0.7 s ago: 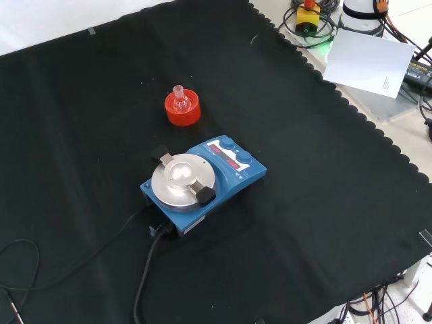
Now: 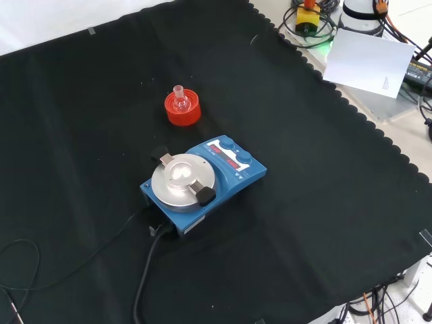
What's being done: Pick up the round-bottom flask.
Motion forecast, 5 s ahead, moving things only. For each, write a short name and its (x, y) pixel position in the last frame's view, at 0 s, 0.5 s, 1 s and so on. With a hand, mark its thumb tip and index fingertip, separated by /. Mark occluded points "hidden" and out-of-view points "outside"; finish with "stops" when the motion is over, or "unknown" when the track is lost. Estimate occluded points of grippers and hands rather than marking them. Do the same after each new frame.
white five-fingered robot hand: outside outside outside (196, 15)/(160, 12) (190, 40)/(156, 36) (189, 53)/(153, 48) (192, 65)/(154, 59) (196, 74)/(159, 68) (198, 81)/(162, 75) (197, 87)/(161, 80) (195, 89)/(161, 84)

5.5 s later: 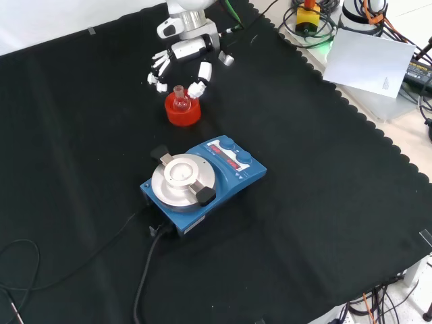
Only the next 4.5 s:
clear glass round-bottom flask: (181, 101) (181, 101) (181, 101) (181, 101) (181, 101) (181, 101) (181, 101) (180, 96) (179, 90) (178, 86)
white five-fingered robot hand: (193, 94)/(163, 89) (192, 94)/(164, 89) (191, 95)/(164, 89) (191, 95)/(166, 90) (190, 95)/(168, 90) (189, 95)/(170, 90) (189, 95)/(172, 91) (189, 91)/(172, 87) (188, 86)/(171, 82) (188, 82)/(170, 78)

